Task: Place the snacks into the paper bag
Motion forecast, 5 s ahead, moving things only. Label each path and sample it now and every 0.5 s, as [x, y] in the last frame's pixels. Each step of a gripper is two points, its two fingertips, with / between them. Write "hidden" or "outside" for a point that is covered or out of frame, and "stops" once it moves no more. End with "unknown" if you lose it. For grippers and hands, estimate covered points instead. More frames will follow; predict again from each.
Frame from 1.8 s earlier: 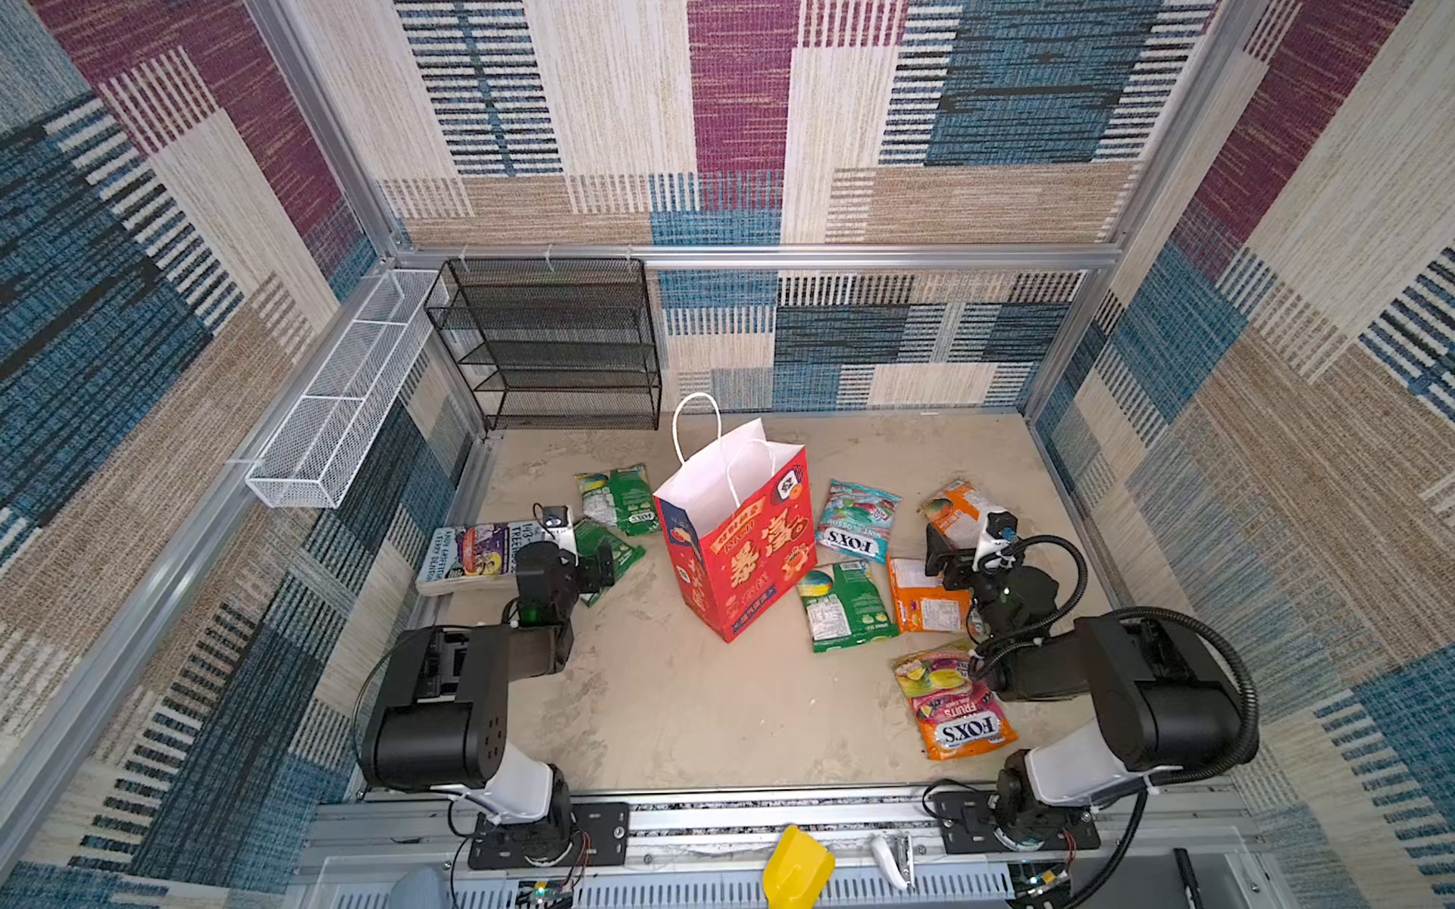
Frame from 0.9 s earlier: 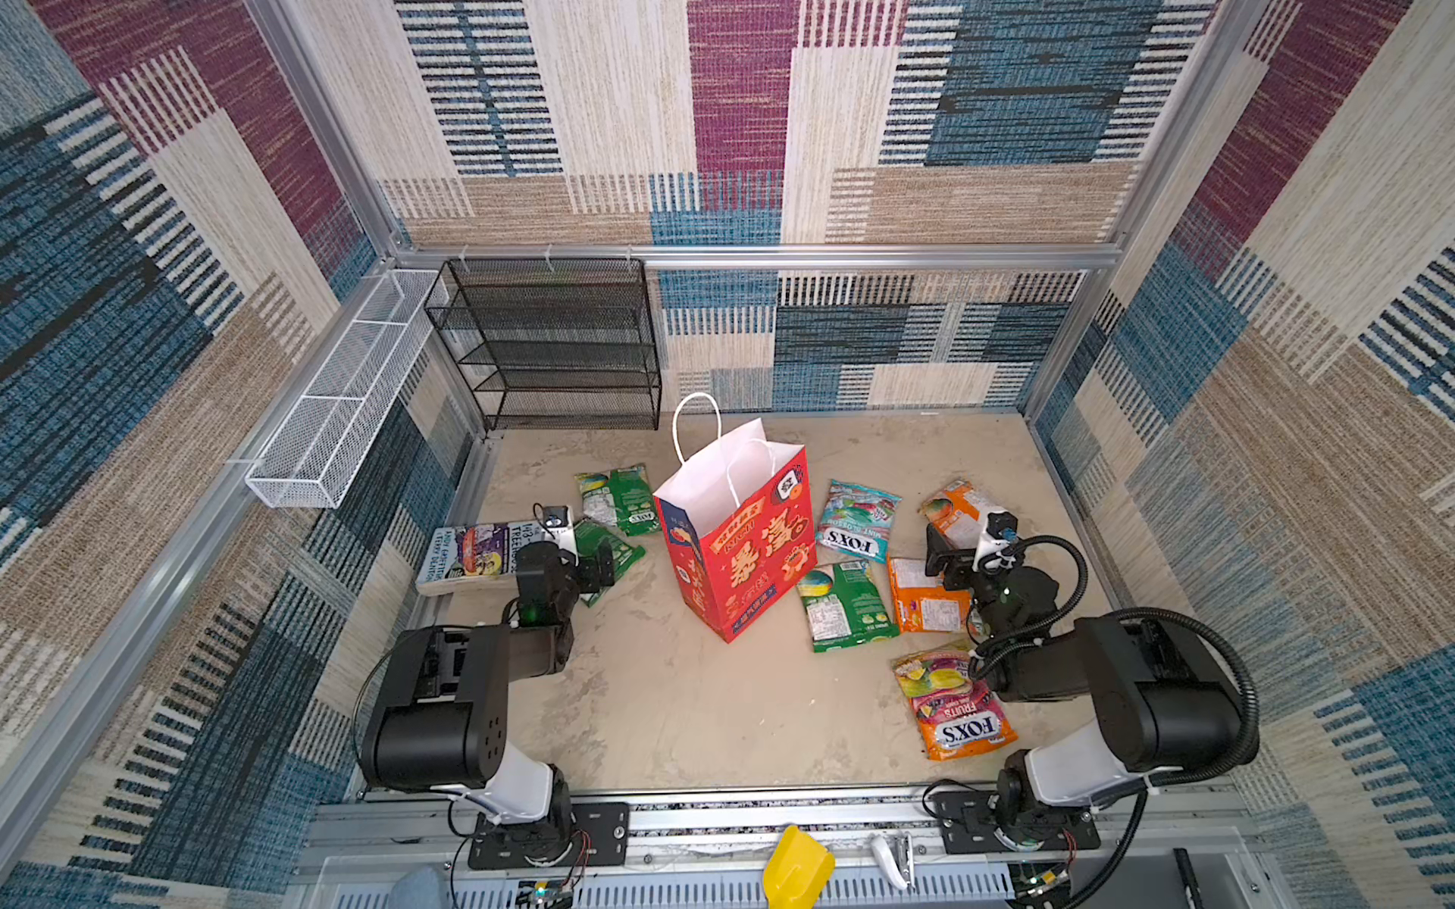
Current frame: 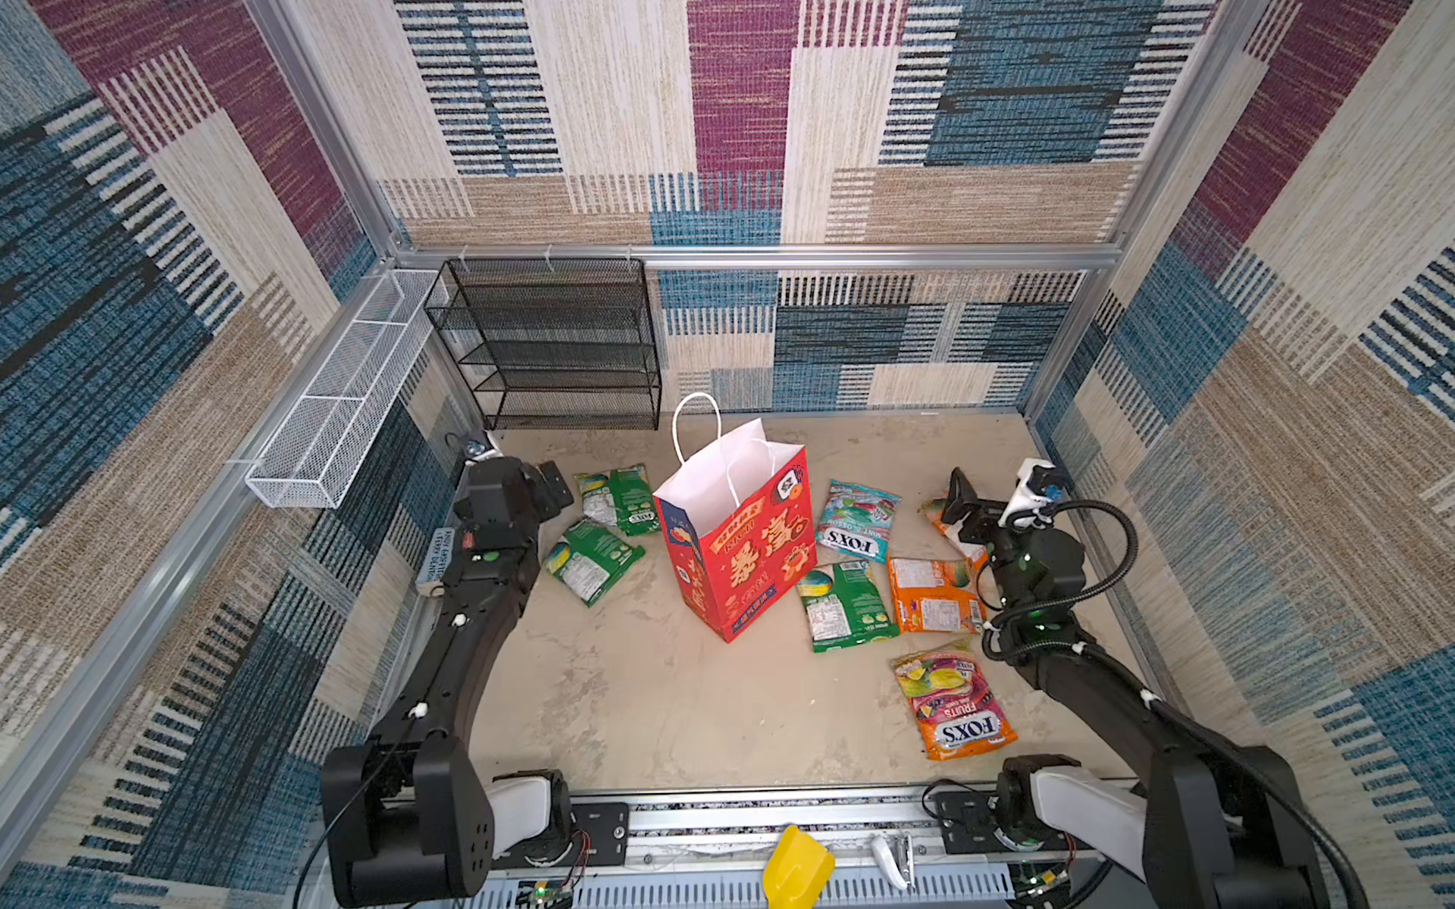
robot's left gripper: [488, 495]/[547, 469] [590, 465]/[646, 461] [659, 456]/[705, 466] [685, 467]/[708, 472] [674, 489]/[676, 489] stops
robot's right gripper: [956, 471]/[1017, 479] [961, 510]/[1004, 532] [952, 549]/[990, 562] [949, 552]/[985, 561] [942, 559]/[979, 584] [960, 627]/[996, 684] [959, 655]/[994, 701] [948, 659]/[970, 685] [941, 635]/[957, 656] [961, 638]/[998, 686] [956, 661]/[986, 702]

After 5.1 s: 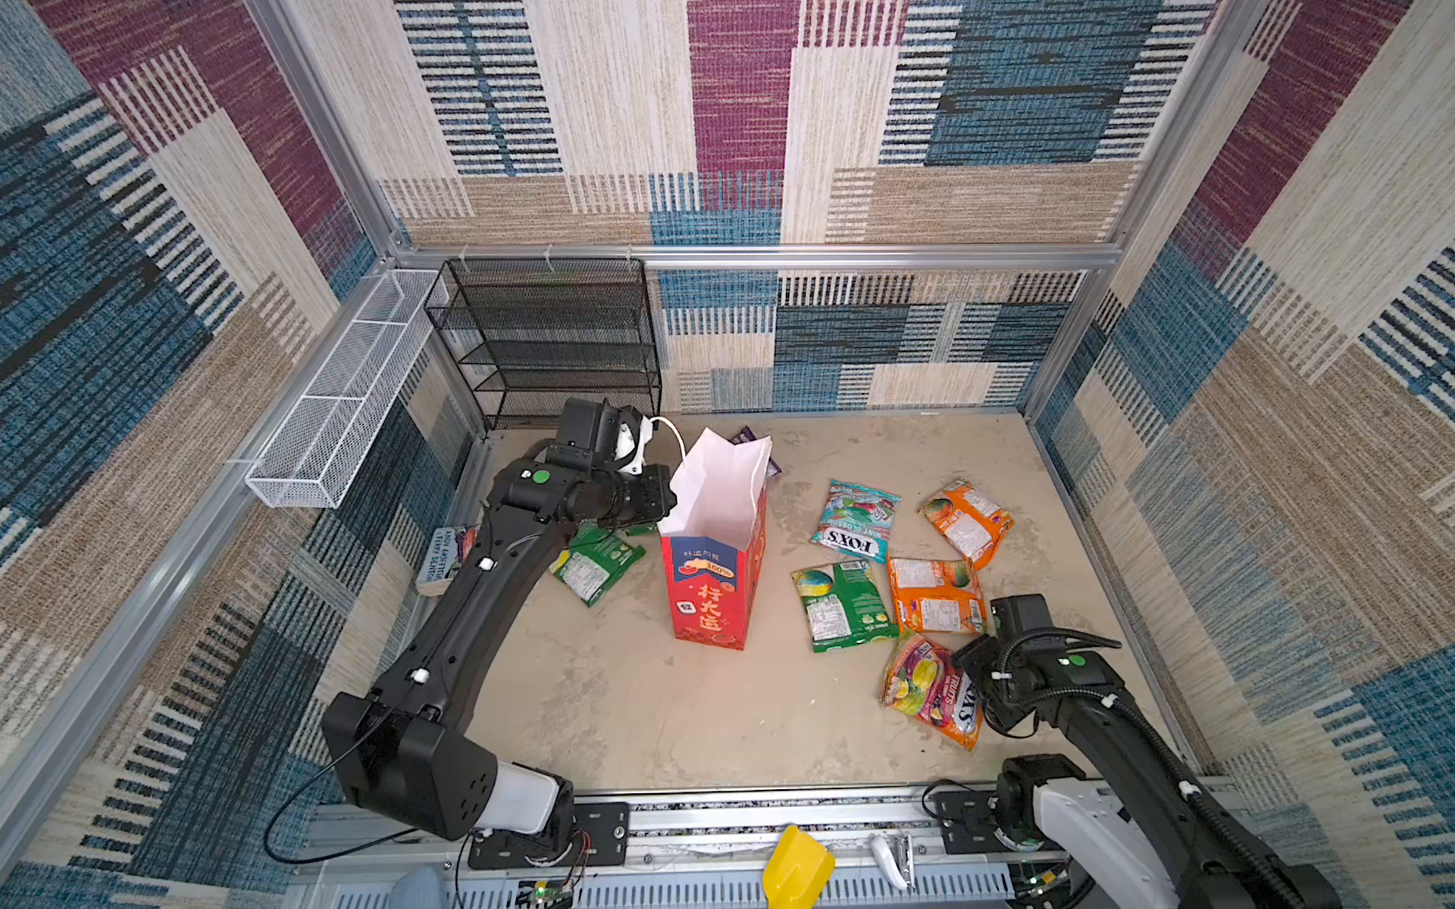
pink and orange Fox's candy packet: [937, 689] [921, 675] [912, 668] [900, 666] [886, 663] [880, 659] [880, 659] [880, 659] [879, 659] [875, 654] [891, 624]
green snack packet: [843, 604] [830, 595] [821, 591] [820, 590] [812, 586] stops
robot's right gripper: [955, 663]/[984, 703] [948, 659]/[960, 678] [934, 643]/[957, 674] [917, 646]/[946, 677] [918, 649]/[928, 660] [923, 624]/[924, 625] [903, 618]/[939, 655] [898, 645]/[933, 682] [898, 651]/[925, 676] [902, 650]/[914, 661] [911, 620]/[914, 622]

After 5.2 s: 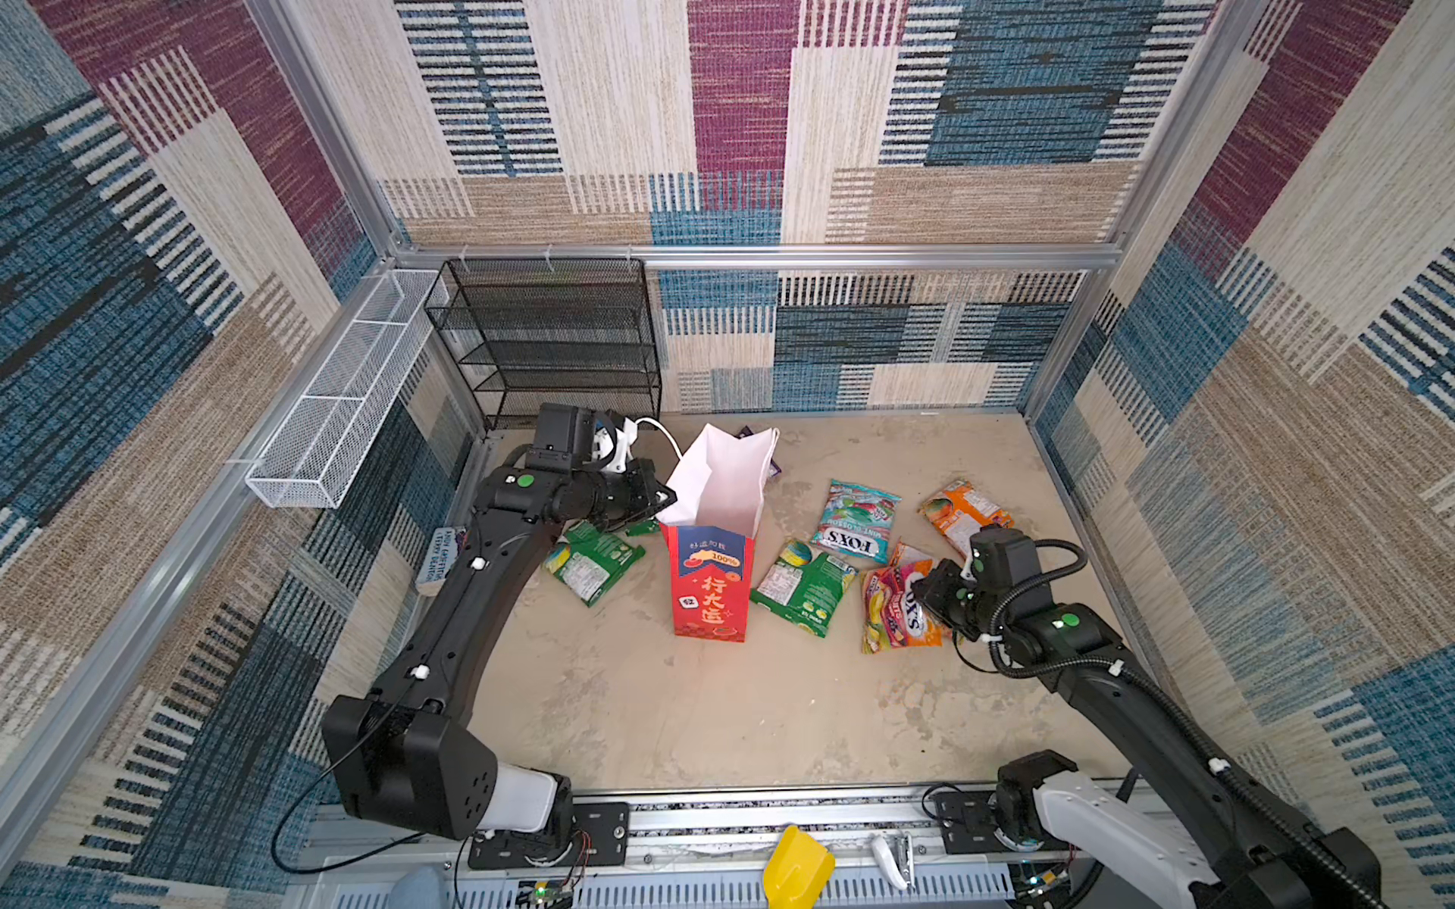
pink and orange Fox's candy packet: [903, 607] [900, 466] [768, 305] [760, 382] [750, 451] [734, 453] [727, 451] [737, 470] [739, 483] [738, 521] [737, 525]
robot's right gripper: [914, 585]/[916, 586] [916, 447]/[916, 448] [794, 284]/[795, 285] [731, 399]/[732, 399] [747, 422]/[748, 422] [728, 438]/[729, 438] [714, 417]/[715, 417] [723, 446]/[724, 445] [718, 452]/[721, 452] [694, 426]/[735, 421] [764, 404]/[815, 406]

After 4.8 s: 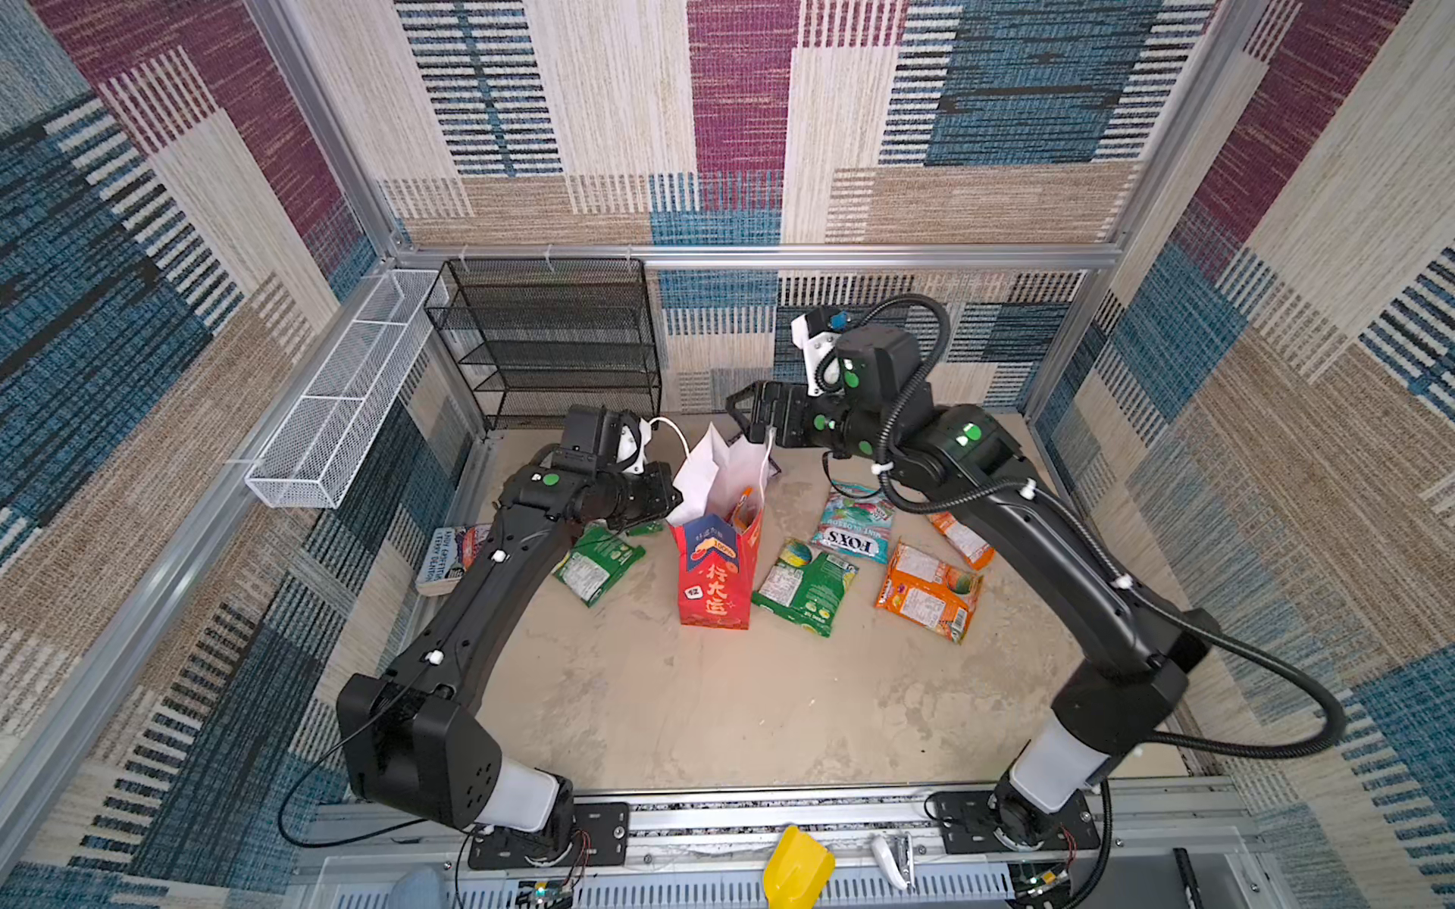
orange snack packet: [928, 591] [928, 591] [928, 591] [928, 591] [928, 591] [928, 591] [928, 591] [928, 591] [923, 591] [903, 593] [896, 593]
robot's left gripper: [681, 499]/[682, 498] [653, 498]/[699, 487] [640, 491]/[697, 483] [660, 510]/[709, 510] [664, 480]/[701, 480] [682, 489]/[684, 489] [666, 502]/[667, 502] stops
robot's right gripper: [727, 404]/[785, 406] [830, 442]/[877, 447] [854, 515]/[903, 518] [868, 579]/[916, 587] [865, 588]/[908, 599] [862, 594]/[907, 610] [929, 569]/[974, 606] [962, 579]/[1001, 621] [935, 570]/[969, 601] [922, 588]/[940, 606] [924, 599]/[927, 601]

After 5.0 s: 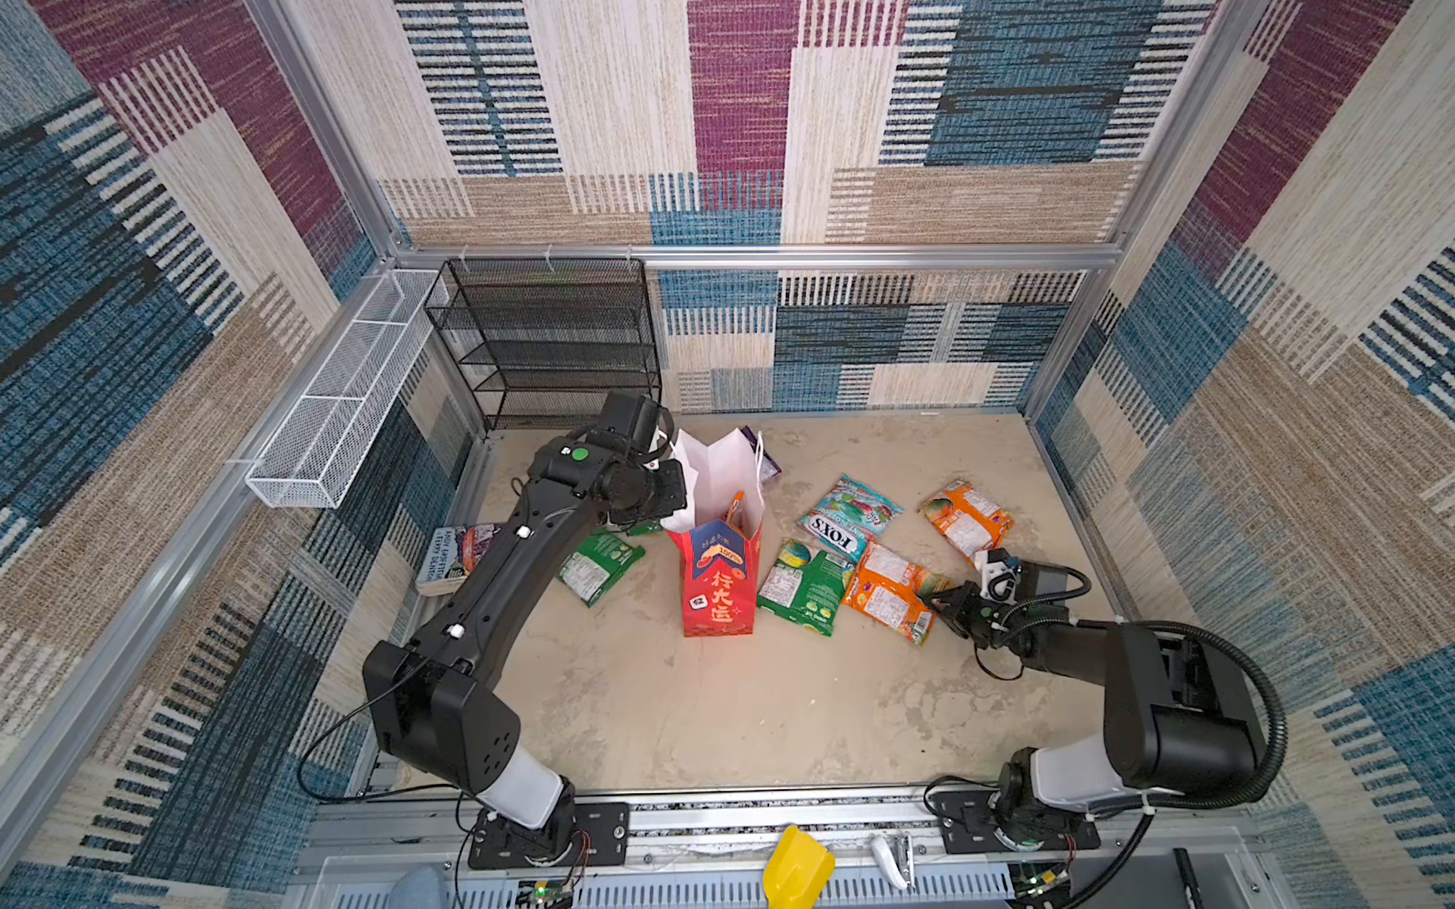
orange snack packet: [896, 593] [903, 579] [921, 511] [873, 441] [750, 425] [730, 471] [723, 514] hidden hidden hidden hidden
robot's right gripper: [925, 599]/[926, 601] [936, 575]/[938, 577] [951, 509]/[952, 510] [914, 439]/[914, 440] [777, 410]/[780, 410] [747, 457]/[751, 457] [717, 479]/[726, 477] [719, 440]/[751, 434] [899, 397]/[958, 411] [994, 488]/[1035, 526] [989, 509]/[1016, 540]

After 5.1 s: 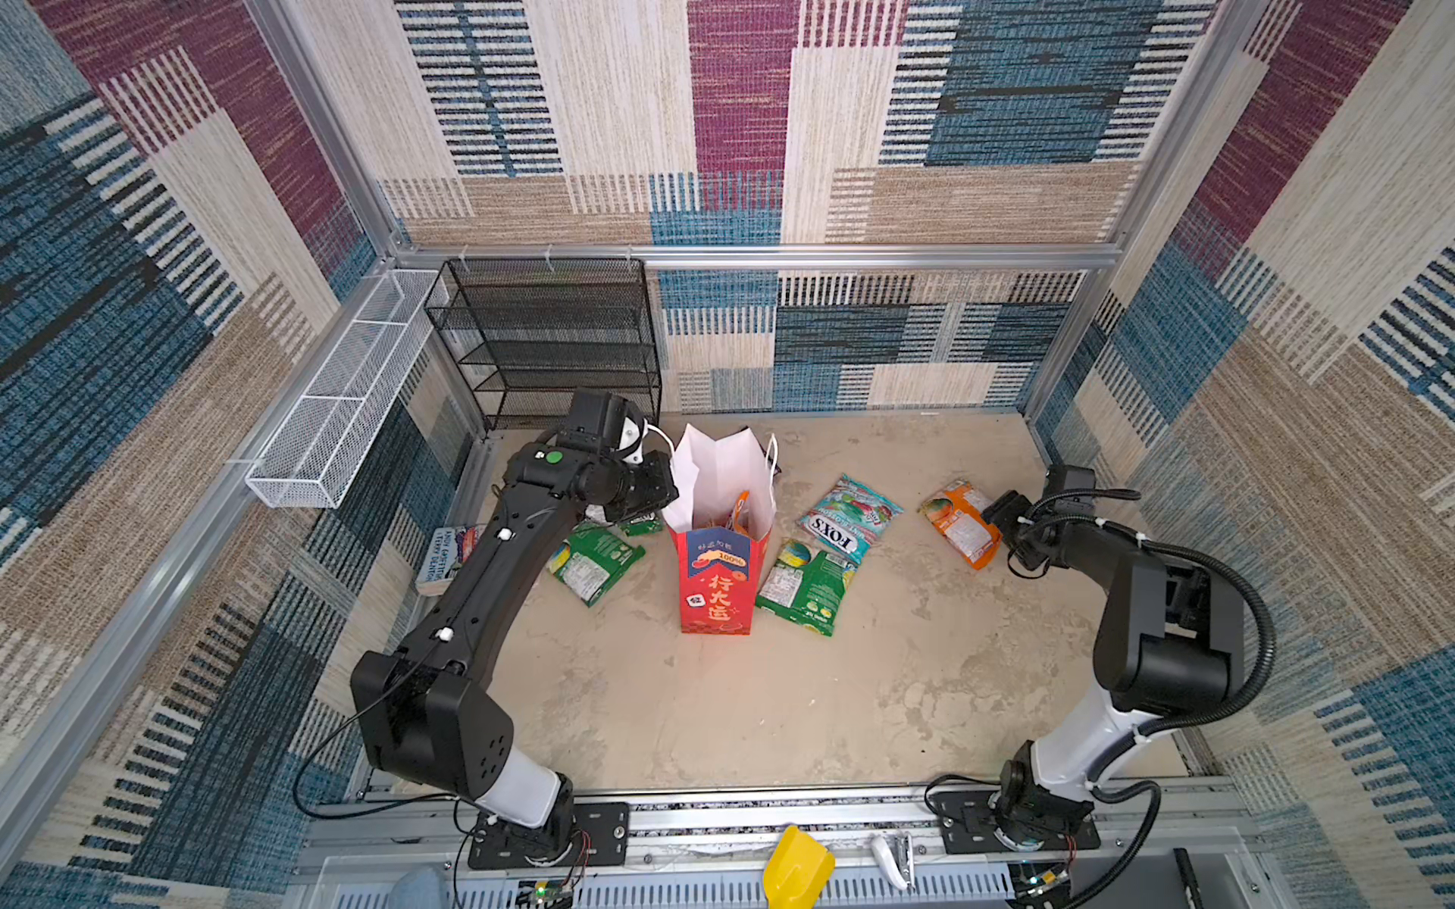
orange snack packet: [966, 520] [962, 518] [955, 514] [966, 509] [969, 475] [913, 451] [816, 434] [741, 439] [732, 461] [718, 489] [714, 514]
robot's right gripper: [987, 510]/[1014, 542] [981, 518]/[995, 535] [981, 519]/[983, 520] [990, 493]/[991, 495] [996, 463]/[997, 465] [963, 383]/[964, 384] [844, 342]/[846, 343] [743, 416]/[745, 417] [731, 440]/[733, 440] [708, 467]/[710, 467] [692, 476]/[705, 475]

